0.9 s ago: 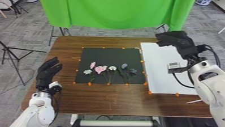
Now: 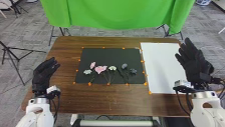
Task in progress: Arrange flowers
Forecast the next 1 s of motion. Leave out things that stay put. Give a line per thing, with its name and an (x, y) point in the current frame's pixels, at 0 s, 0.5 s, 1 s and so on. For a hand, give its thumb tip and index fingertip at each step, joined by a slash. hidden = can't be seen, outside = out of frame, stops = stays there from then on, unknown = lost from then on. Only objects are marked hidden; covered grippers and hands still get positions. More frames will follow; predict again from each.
right hand: (200, 51)/(187, 39) (198, 58)/(184, 47) (218, 52)/(198, 44)

